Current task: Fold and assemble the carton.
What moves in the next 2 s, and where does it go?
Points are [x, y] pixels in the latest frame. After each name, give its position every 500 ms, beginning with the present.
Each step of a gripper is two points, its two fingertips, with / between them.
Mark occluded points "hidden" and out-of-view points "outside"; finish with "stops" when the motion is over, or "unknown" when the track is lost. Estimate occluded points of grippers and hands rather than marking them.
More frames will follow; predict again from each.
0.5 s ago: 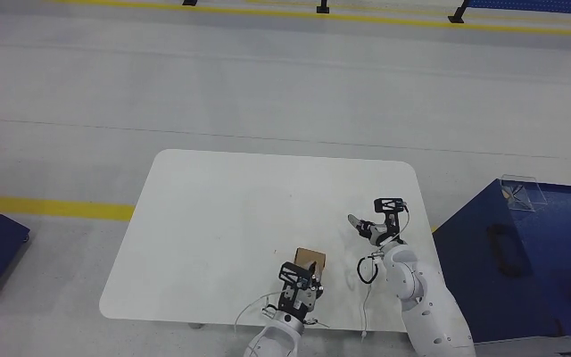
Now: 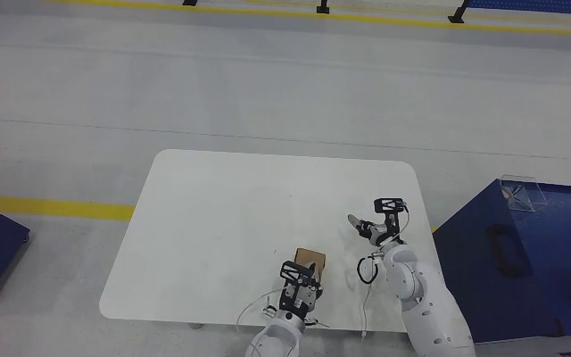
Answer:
robot's left gripper: [316, 263]/[316, 263] [316, 263]/[316, 263] [318, 252]/[323, 254] [294, 249]/[345, 270] [293, 249]/[345, 270]

